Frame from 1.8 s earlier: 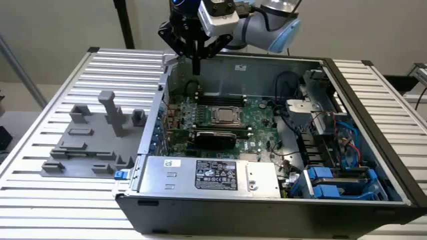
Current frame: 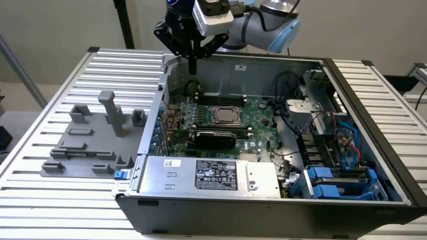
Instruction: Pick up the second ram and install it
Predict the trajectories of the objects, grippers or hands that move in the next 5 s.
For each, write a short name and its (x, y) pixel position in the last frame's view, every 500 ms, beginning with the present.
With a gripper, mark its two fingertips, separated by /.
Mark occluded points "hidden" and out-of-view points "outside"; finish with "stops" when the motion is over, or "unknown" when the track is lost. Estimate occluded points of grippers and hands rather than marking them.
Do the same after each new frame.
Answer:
gripper: (193, 72)/(193, 72) (182, 72)/(182, 72) (171, 71)/(170, 71) (159, 71)/(159, 71) (148, 71)/(147, 71) (136, 72)/(136, 72) (125, 74)/(124, 74) (113, 76)/(113, 76) (102, 79)/(101, 79) (91, 81)/(90, 81) (81, 84)/(81, 84)

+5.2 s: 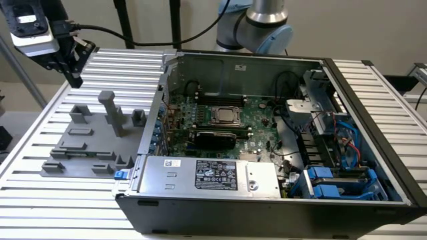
gripper: (78, 85)/(78, 85) (70, 88)/(70, 88) (64, 91)/(63, 91) (60, 97)/(59, 97) (59, 99)/(59, 99) (59, 99)/(59, 99) (59, 99)/(59, 99) (59, 99)/(59, 99) stops

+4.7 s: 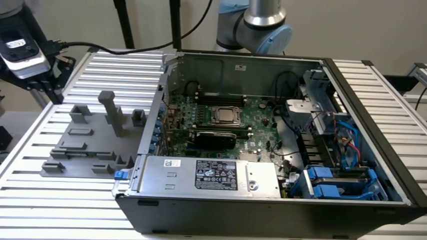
gripper: (59, 102)/(59, 102) (60, 103)/(59, 103) (60, 104)/(60, 104) (61, 106)/(60, 106) (61, 107)/(61, 107) (61, 109)/(61, 109) (62, 110)/(61, 110) (62, 112)/(62, 112) (62, 113)/(62, 113) stops

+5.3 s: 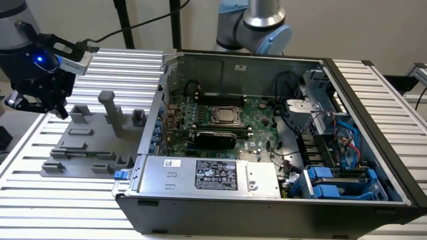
gripper: (63, 117)/(63, 117) (63, 118)/(63, 118) (62, 118)/(62, 119) (62, 120)/(62, 120) (62, 122)/(62, 122) (62, 125)/(62, 125) (64, 127)/(64, 128) (67, 130)/(67, 130) (70, 132)/(70, 132) (74, 132)/(70, 138) (77, 133)/(71, 143)

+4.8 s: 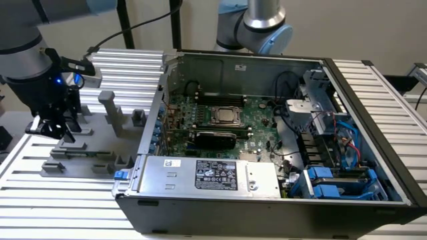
gripper: (76, 133)/(71, 141) (77, 135)/(72, 145) (79, 139)/(74, 149) (81, 143)/(76, 153) (84, 145)/(79, 155) (85, 147)/(81, 156) (87, 146)/(82, 156) (87, 148)/(83, 157) (87, 150)/(84, 158) (87, 152)/(85, 156) (86, 153)/(86, 154)

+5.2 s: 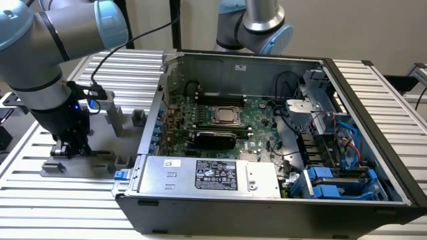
green RAM stick: (82, 153) (82, 153) (82, 153) (80, 150) (79, 147) (77, 143) (74, 137) (72, 130) (71, 123) (76, 115) (79, 111)
gripper: (86, 153)/(86, 154) (86, 154)/(85, 155) (86, 154)/(85, 155) (86, 153)/(85, 155) (83, 149)/(83, 150) (80, 143)/(79, 144) (77, 137)/(77, 138) (76, 130)/(75, 131) (76, 123)/(76, 124) (80, 115)/(80, 117) (88, 107)/(87, 108)

